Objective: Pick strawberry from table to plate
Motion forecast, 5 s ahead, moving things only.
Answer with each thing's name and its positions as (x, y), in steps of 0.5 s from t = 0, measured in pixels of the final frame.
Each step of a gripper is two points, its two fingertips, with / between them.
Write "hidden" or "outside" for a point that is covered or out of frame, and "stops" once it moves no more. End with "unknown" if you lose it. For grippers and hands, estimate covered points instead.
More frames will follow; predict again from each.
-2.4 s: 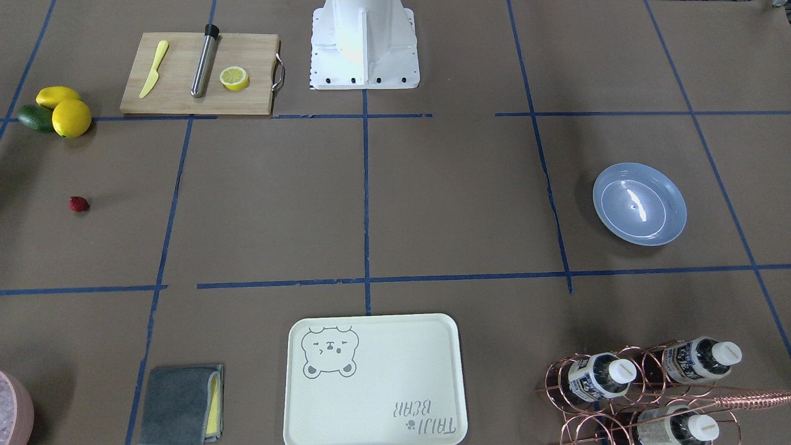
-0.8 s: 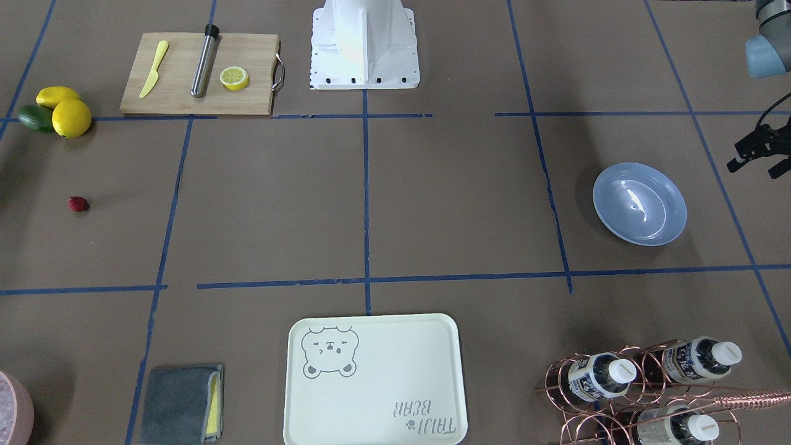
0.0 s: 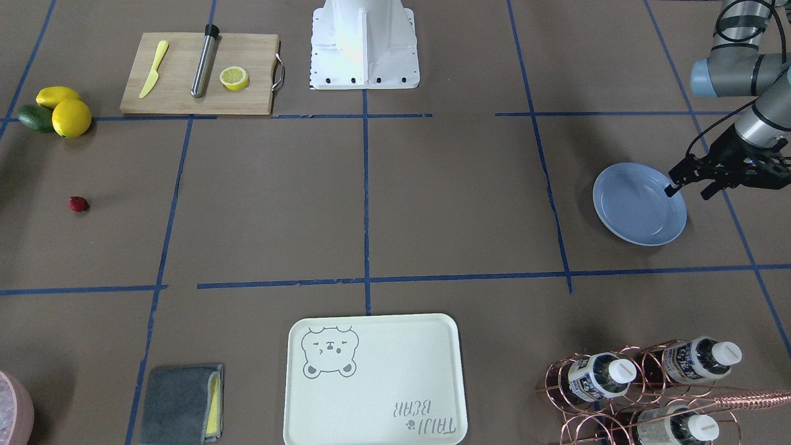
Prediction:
blue plate: (639, 204) (633, 200) (628, 197) (622, 193) (532, 194) (433, 196) (370, 196) stops
robot's left gripper: (703, 197)/(668, 194) (699, 207)/(670, 205) (682, 209)/(680, 209) (668, 195)/(666, 195) (616, 204)/(615, 204) (465, 195)/(464, 195) (408, 181)/(406, 182) (411, 182)/(410, 182) (417, 175)/(401, 178) (443, 165)/(405, 169) (450, 164)/(411, 169)
robot's right gripper: outside outside outside outside outside outside (5, 226)/outside (17, 227)/outside (35, 227)/outside (70, 222)/(24, 223) (89, 205)/(45, 206)

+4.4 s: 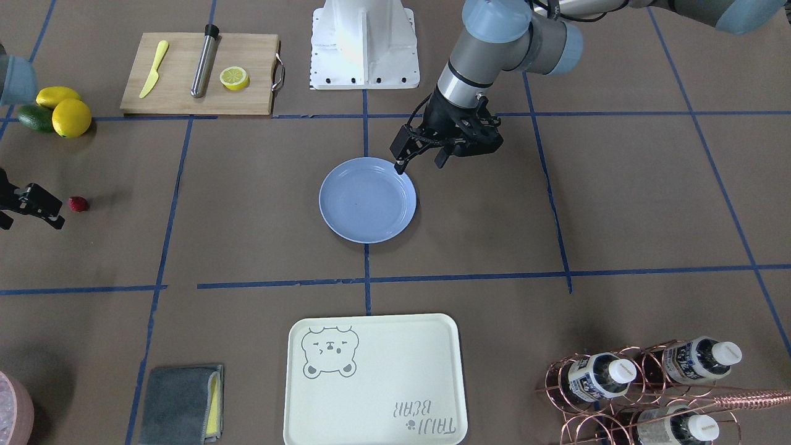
red strawberry: (78, 204) (78, 204) (78, 204) (84, 203) (98, 201) (112, 200) hidden hidden hidden hidden hidden
robot's left gripper: (435, 167)/(401, 171) (449, 164)/(410, 169) (451, 165)/(412, 170) (451, 167)/(413, 172) (452, 166)/(413, 171) (476, 176)/(436, 180) (575, 197)/(529, 199) (682, 201)/(628, 201) (772, 206)/(711, 203) (789, 207)/(727, 204) (790, 207)/(728, 204)
robot's right gripper: (61, 226)/(13, 227) (85, 207)/(41, 209) (94, 205)/(54, 206) (87, 209)/(71, 209) (89, 207)/(74, 208) (110, 202)/(95, 204) (187, 191)/(170, 192) (297, 187)/(282, 187) (346, 193)/(332, 193) (368, 198)/(354, 199) (374, 208)/(360, 209)

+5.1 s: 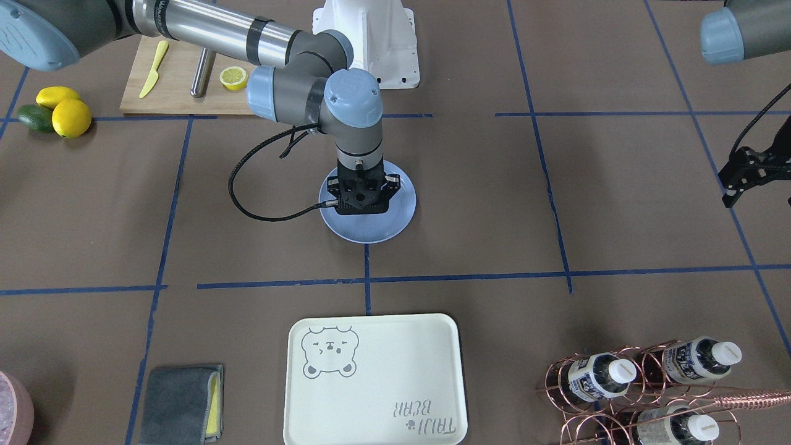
robot's left gripper: (790, 207)/(728, 204) (789, 207)/(728, 204) (790, 208)/(729, 205) outside/(753, 192) outside outside outside stops
robot's right gripper: (374, 208)/(360, 209) (390, 206)/(357, 207) (385, 195)/(336, 195) (229, 187)/(170, 190) (15, 179)/outside outside outside outside stops

